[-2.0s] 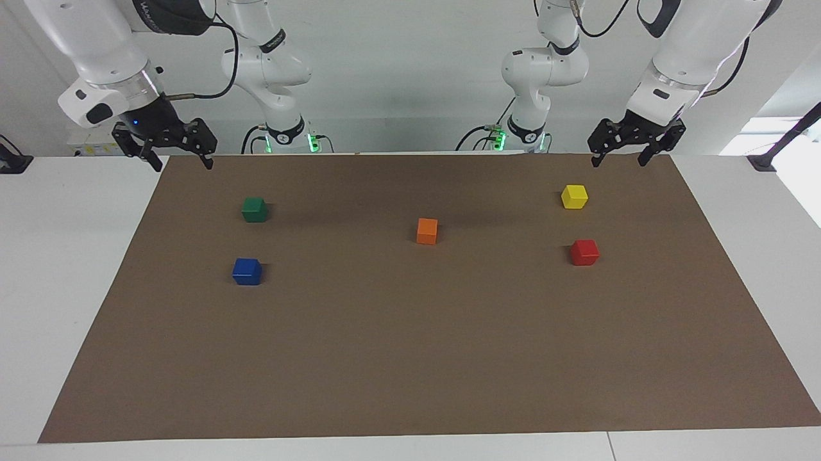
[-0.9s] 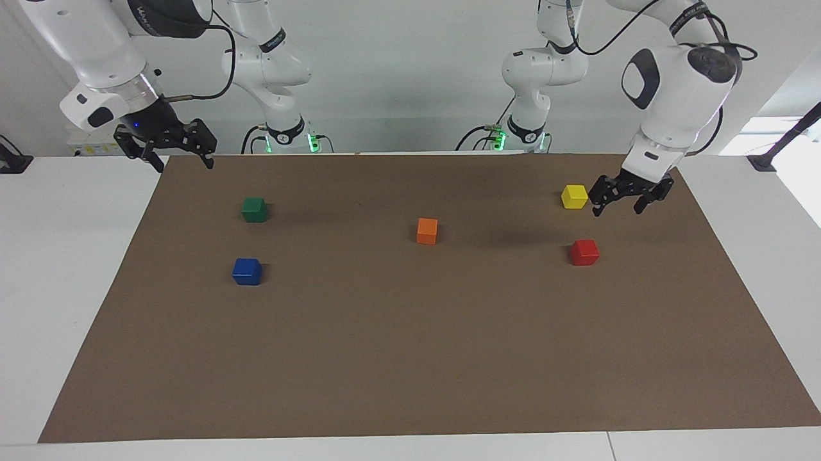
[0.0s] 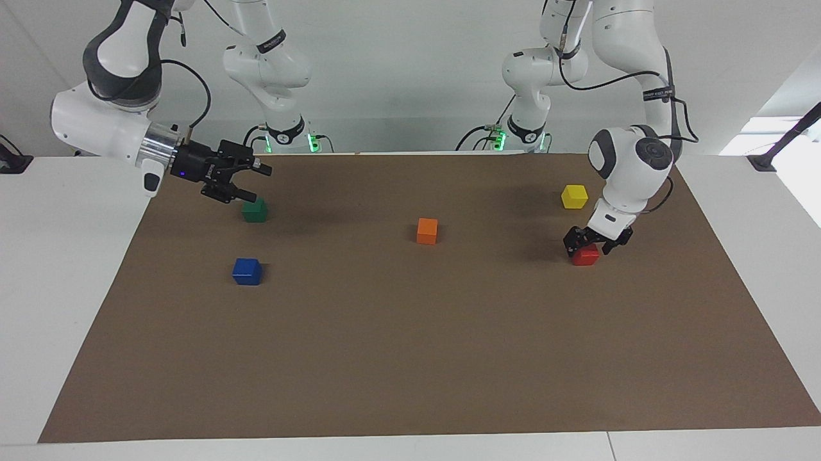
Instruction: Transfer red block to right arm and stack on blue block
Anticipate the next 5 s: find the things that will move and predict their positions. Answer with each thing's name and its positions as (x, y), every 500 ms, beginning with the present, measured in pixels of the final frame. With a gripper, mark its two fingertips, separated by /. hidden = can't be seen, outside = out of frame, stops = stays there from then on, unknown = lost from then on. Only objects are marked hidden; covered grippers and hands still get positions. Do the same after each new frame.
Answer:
red block: (585, 252) (585, 251) (580, 239) (535, 182) (465, 144) (424, 136) (416, 140) (415, 143) (414, 146) stops
robot's left gripper: (573, 254)/(605, 251) (570, 254)/(599, 252) (569, 246)/(587, 241) (533, 186)/(548, 178) (445, 143)/(451, 129) (413, 152)/(413, 135) (412, 148)/(411, 131) (418, 159)/(411, 140) (414, 159)/(407, 141) (415, 160)/(408, 141) (443, 159)/(429, 128)
robot's right gripper: (257, 197)/(271, 172) (298, 189)/(291, 160) (334, 168)/(306, 142) (369, 151)/(335, 132) (379, 151)/(345, 140) (400, 156)/(369, 146) (415, 163)/(386, 149) (429, 162)/(399, 149) (434, 158)/(410, 147) stops

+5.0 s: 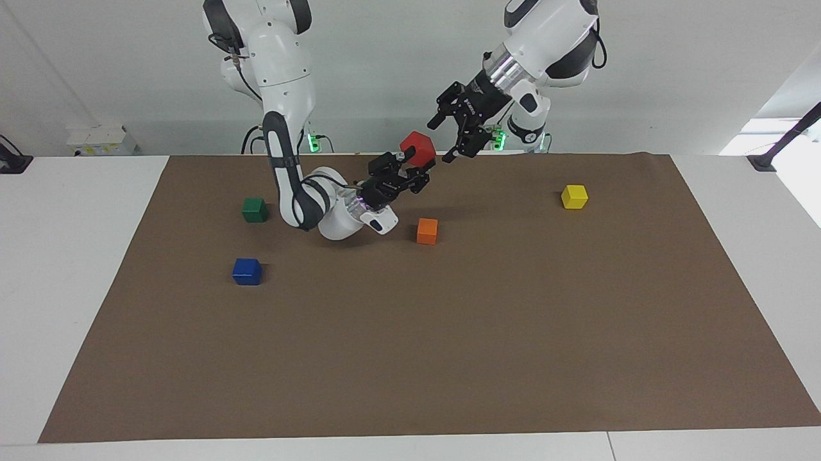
red block: (417, 150) (406, 141) (380, 124) (345, 107) (308, 125) (258, 161) (238, 196) (239, 229) (238, 249) (238, 257) (239, 261)
robot's left gripper: (444, 159)/(429, 128) (510, 178)/(499, 150) (573, 185)/(588, 166) (586, 169)/(618, 159) (615, 175)/(654, 167) (621, 176)/(663, 170) (616, 180)/(658, 175) (608, 180)/(650, 176) (598, 179)/(642, 176) stops
robot's right gripper: (433, 158)/(415, 149) (429, 157)/(412, 146) (397, 144)/(384, 129) (357, 119)/(353, 101) (310, 143)/(322, 129) (246, 174)/(268, 168) (225, 206)/(250, 205) (228, 243)/(252, 242) (224, 262)/(247, 261) (224, 269)/(247, 268) (227, 272)/(249, 271)

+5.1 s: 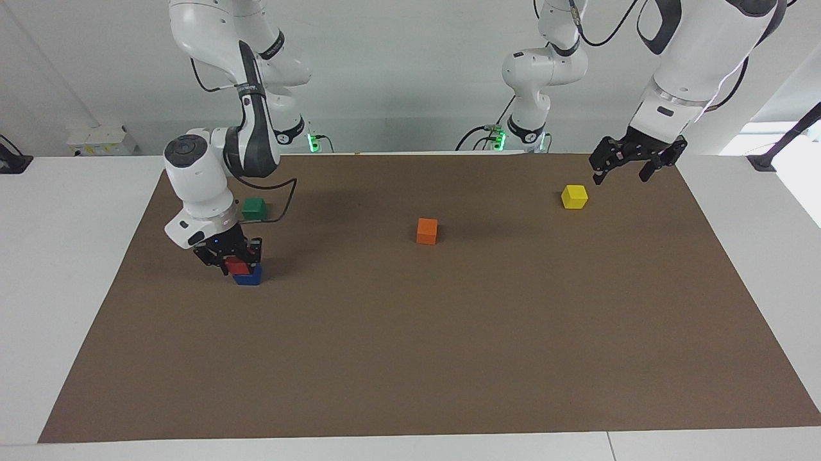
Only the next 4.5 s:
robot's right gripper: (227, 272)/(249, 271) (226, 272)/(248, 271) (220, 272)/(253, 271) (215, 271)/(253, 270) (181, 234)/(226, 231) (169, 180)/(216, 177) (152, 151)/(201, 147) (143, 162)/(192, 158) stops

